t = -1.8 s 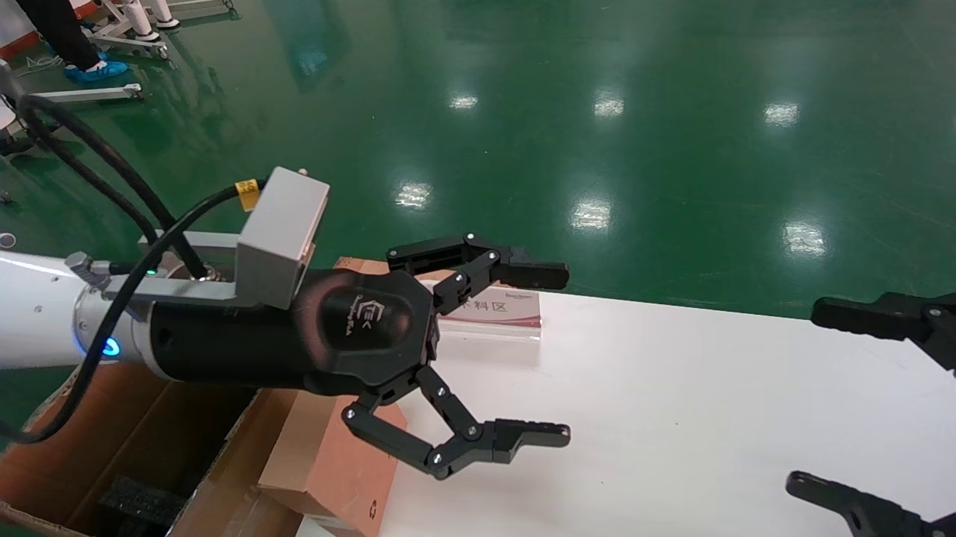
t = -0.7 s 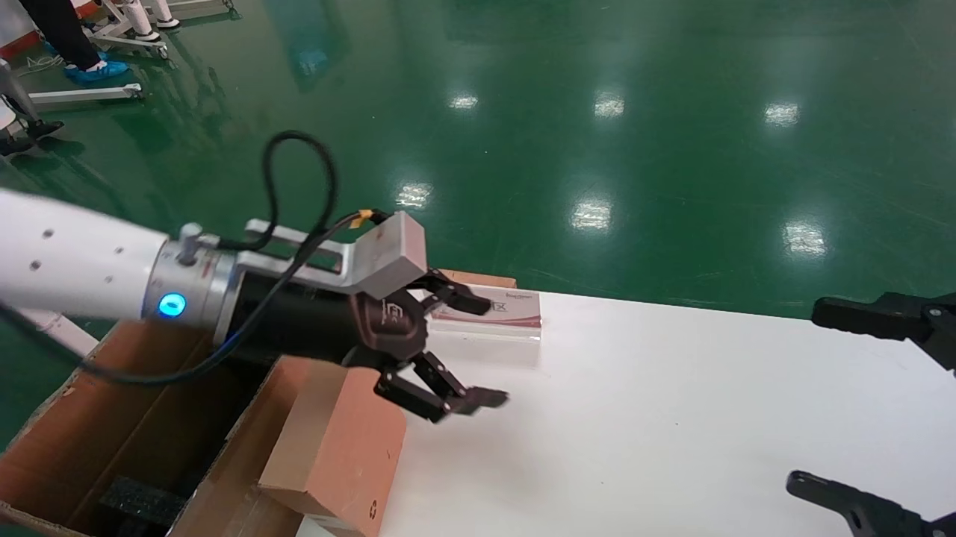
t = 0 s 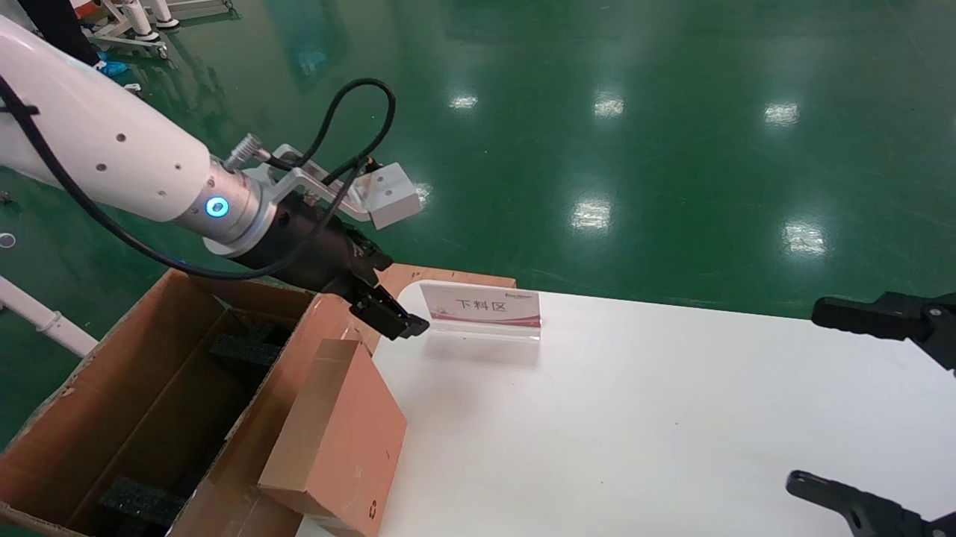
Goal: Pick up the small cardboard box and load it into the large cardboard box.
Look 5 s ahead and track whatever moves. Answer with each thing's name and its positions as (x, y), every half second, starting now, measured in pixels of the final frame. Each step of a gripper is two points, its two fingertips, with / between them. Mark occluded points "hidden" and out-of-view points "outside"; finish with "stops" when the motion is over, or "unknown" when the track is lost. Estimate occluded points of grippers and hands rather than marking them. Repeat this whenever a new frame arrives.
small cardboard box: (335, 442) (335, 442) (335, 442) (335, 442) (335, 442) (335, 442) (335, 442) (335, 442) (335, 442) (336, 443) (342, 416)
robot's left gripper: (426, 340)/(405, 286) (394, 371)/(369, 321) (355, 396)/(326, 347) (342, 393)/(309, 345) (350, 402)/(316, 354) (353, 411)/(318, 364) (338, 426)/(304, 378) (356, 460)/(324, 414) (359, 458)/(326, 413) (358, 460)/(329, 419) (355, 450)/(336, 424)
robot's right gripper: (797, 489)/(814, 309) (797, 489)/(814, 309) (797, 489)/(814, 309) (797, 489)/(814, 309) (797, 489)/(814, 309) (797, 489)/(814, 309) (798, 489)/(814, 309) (798, 489)/(814, 309) (798, 488)/(815, 308) (793, 481)/(810, 312) (775, 446)/(789, 329)

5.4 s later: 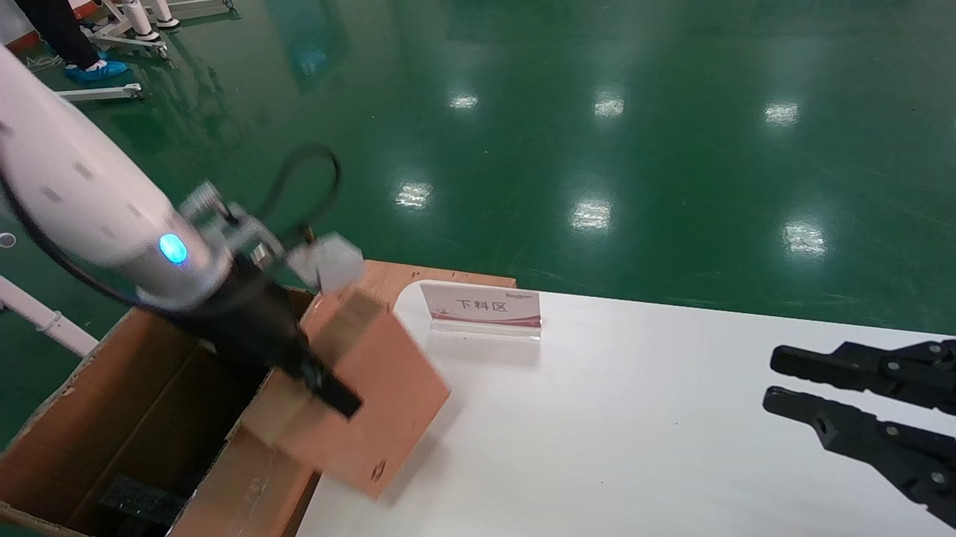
small cardboard box: (347, 394) (264, 207) (146, 297) (105, 402) (123, 421) (126, 410) (129, 405) (133, 399) (139, 393) (138, 399) (134, 406)
robot's left gripper: (355, 390)/(345, 377) (282, 249)/(273, 237) (165, 321)/(156, 309) (127, 405)/(117, 396) (149, 410)/(139, 403) (137, 400)/(127, 393) (134, 397)/(123, 390) (145, 389)/(135, 382) (151, 368)/(141, 362) (146, 385)/(135, 379) (138, 394)/(127, 389)
robot's right gripper: (765, 411)/(772, 353) (764, 387)/(766, 373) (764, 384)/(765, 376) (764, 390)/(766, 371) (767, 420)/(776, 346) (783, 464)/(799, 320) (796, 486)/(813, 309) stops

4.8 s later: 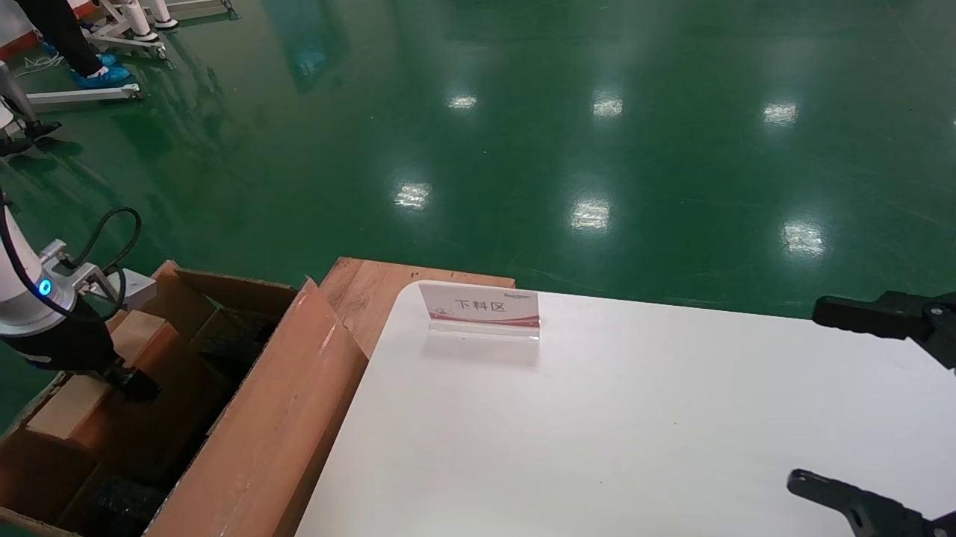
small cardboard box: (131, 406) (139, 406) (175, 430) (193, 438) (208, 445) stops
robot's left gripper: (140, 393)/(130, 387) (138, 395)/(125, 389) (144, 397)/(119, 383) (203, 348)/(171, 321) (280, 310)/(254, 266) (363, 325)/(346, 272) (460, 361)/(452, 294) (539, 404)/(538, 313) (567, 434)/(570, 308) (557, 437)/(561, 299) (558, 439)/(562, 301)

